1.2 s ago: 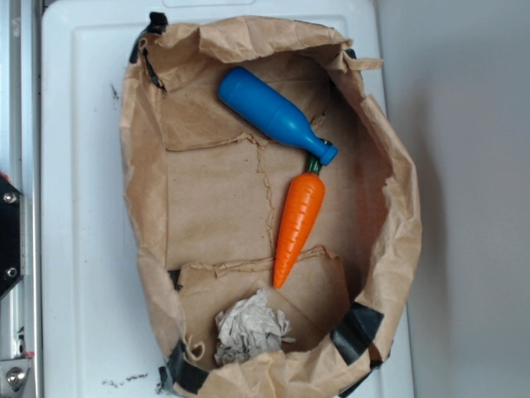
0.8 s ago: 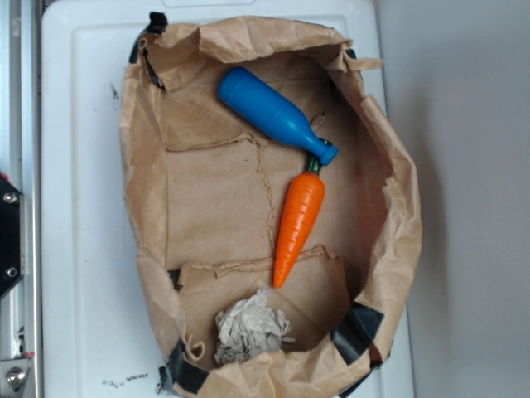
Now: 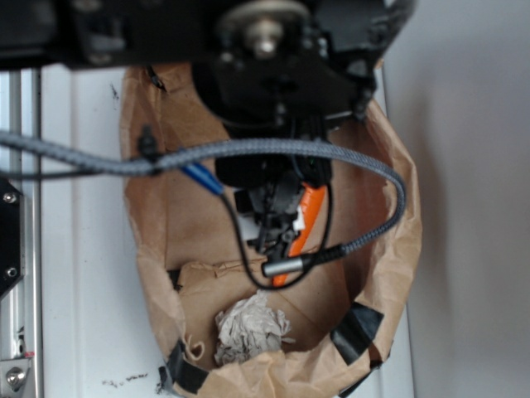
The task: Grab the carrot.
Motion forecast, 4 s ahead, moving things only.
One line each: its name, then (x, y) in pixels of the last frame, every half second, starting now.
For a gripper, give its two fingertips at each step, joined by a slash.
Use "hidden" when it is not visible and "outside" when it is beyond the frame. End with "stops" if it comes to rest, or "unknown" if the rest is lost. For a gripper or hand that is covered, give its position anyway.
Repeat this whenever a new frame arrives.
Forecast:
orange toy carrot: (300, 216) (300, 216) (300, 216) (300, 216) (300, 216) (300, 216) (301, 218) (303, 204) (305, 179)
black robot gripper: (250, 221)/(298, 221) (252, 217)/(303, 220) (257, 193)/(317, 212) (263, 170)/(331, 204) (268, 147)/(344, 196) (268, 189)/(336, 228) (275, 212)/(328, 239) (282, 204)/(320, 224) (285, 178)/(320, 201)

